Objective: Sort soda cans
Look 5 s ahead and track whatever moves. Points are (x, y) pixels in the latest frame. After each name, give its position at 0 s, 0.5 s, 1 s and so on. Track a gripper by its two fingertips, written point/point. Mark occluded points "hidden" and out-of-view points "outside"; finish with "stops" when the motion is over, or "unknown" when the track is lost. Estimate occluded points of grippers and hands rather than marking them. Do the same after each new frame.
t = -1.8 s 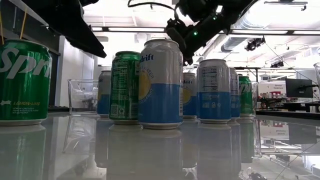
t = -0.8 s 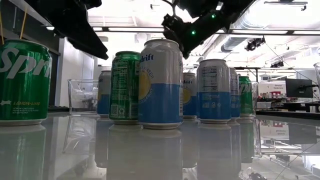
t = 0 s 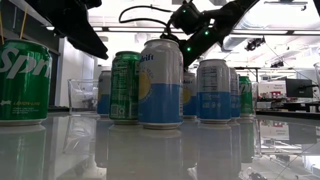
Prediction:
green Sprite can: hidden hidden hidden (202, 27) (285, 51) (276, 73) (271, 78) stops
robot's right gripper: (149, 91)/(158, 90) (150, 91)/(156, 90) (152, 56)/(158, 58) outside (272, 31)/(239, 56) (263, 67)/(234, 76) (272, 72)/(234, 77) (283, 57)/(245, 59) (251, 2)/(238, 37) (236, 48)/(235, 58) (247, 48)/(243, 59)

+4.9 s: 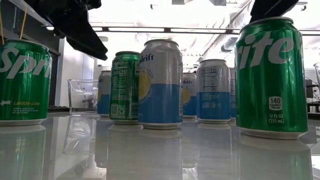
green Sprite can: (271, 78) (271, 78) (265, 79) (250, 57) (242, 65) (233, 73) (226, 79) hidden hidden hidden hidden
robot's right gripper: (246, 47)/(242, 58) (258, 63)/(250, 69) (256, 89)/(248, 86) (247, 59)/(235, 64) (226, 1)/(226, 7) (219, 41)/(222, 43) (224, 81)/(226, 81) (230, 96)/(232, 95) (230, 97)/(232, 97) (229, 97)/(231, 97) (231, 98)/(234, 97)

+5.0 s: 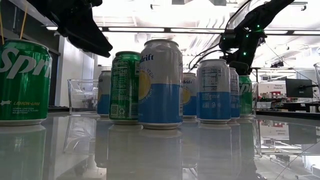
green Sprite can: (126, 88) (126, 88) (126, 88) (126, 88) (126, 88) (126, 88) (126, 88) (126, 88) (135, 64) (171, 37) (206, 48)
robot's left gripper: (110, 56)/(112, 50) (110, 56)/(112, 50) (111, 56)/(112, 50) (111, 56)/(112, 50) (102, 47)/(103, 41) (96, 36)/(95, 27) (94, 39)/(94, 31) (94, 39)/(94, 31) (94, 39)/(94, 30) (94, 39)/(94, 30) (96, 44)/(97, 39)
robot's right gripper: (231, 98)/(234, 97) (227, 98)/(230, 97) (230, 100)/(233, 98) (226, 80)/(229, 80) (200, 27)/(200, 35) outside/(139, 2) (113, 56)/(123, 60) (121, 82)/(132, 85) (125, 73)/(130, 75) (171, 17)/(174, 21) (201, 62)/(207, 63)

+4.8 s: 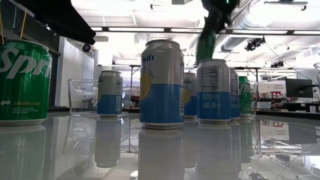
green Sprite can: (22, 82) (22, 82) (22, 82) (22, 82) (22, 82) (22, 82) (22, 82) (31, 83) (41, 83) (72, 96) (95, 105)
robot's left gripper: (95, 43)/(95, 36) (97, 45)/(100, 40) (97, 45)/(100, 40) (97, 46)/(99, 40) (97, 46)/(99, 39) (55, 31)/(40, 11) outside outside (45, 83)/(39, 77) (64, 89)/(63, 89) (108, 92)/(103, 95)
robot's right gripper: (199, 46)/(204, 47) (202, 79)/(208, 79) (203, 92)/(209, 91) (208, 92)/(215, 94) (207, 82)/(215, 83) (197, 53)/(203, 56) (186, 43)/(192, 49) (190, 34)/(194, 40) (190, 32)/(195, 39) (190, 32)/(195, 39) (188, 29)/(193, 38)

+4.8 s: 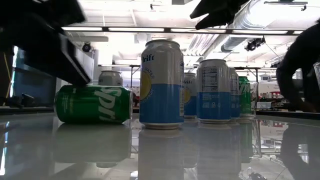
green Sprite can: (94, 105) (98, 105) (94, 105) (87, 104) (84, 104) (84, 104) (82, 104) (89, 75) (107, 32) (122, 21) (137, 21)
robot's left gripper: (92, 83)/(88, 86) (110, 106)/(103, 112) (106, 103)/(100, 109) (88, 74)/(89, 73) (110, 53)/(100, 37) (99, 94)/(91, 94) (91, 109)/(83, 114) (92, 82)/(92, 74) (110, 43)/(113, 31) (124, 26)/(128, 12) (139, 23)/(145, 10)
robot's right gripper: (188, 30)/(194, 38) (189, 29)/(194, 39) (193, 19)/(195, 33) (192, 18)/(194, 31) (186, 14)/(189, 27) (188, 18)/(191, 31) (196, 17)/(195, 31) (193, 13)/(194, 27) (143, 5)/(147, 23) (137, 7)/(141, 29) (134, 9)/(138, 31)

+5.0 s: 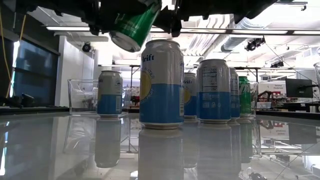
green Sprite can: (137, 21) (138, 22) (149, 23) (200, 39) (209, 65) hidden hidden hidden hidden hidden hidden
robot's left gripper: (138, 22)/(145, 9) (140, 25)/(147, 11) (136, 48)/(143, 36) (128, 57)/(137, 50) (127, 58)/(137, 51) (127, 58)/(137, 51) (128, 57)/(137, 50) (128, 57)/(137, 51) (128, 57)/(137, 51) (128, 57)/(137, 50) (121, 42)/(131, 33)
robot's right gripper: (134, 9)/(138, 30) (135, 14)/(138, 33) (143, 15)/(147, 30) (189, 42)/(197, 44) (195, 72)/(205, 73) (194, 86)/(204, 87) (193, 92)/(204, 93) (194, 94)/(204, 95) (193, 95)/(205, 97) (194, 86)/(206, 88) (188, 59)/(198, 63)

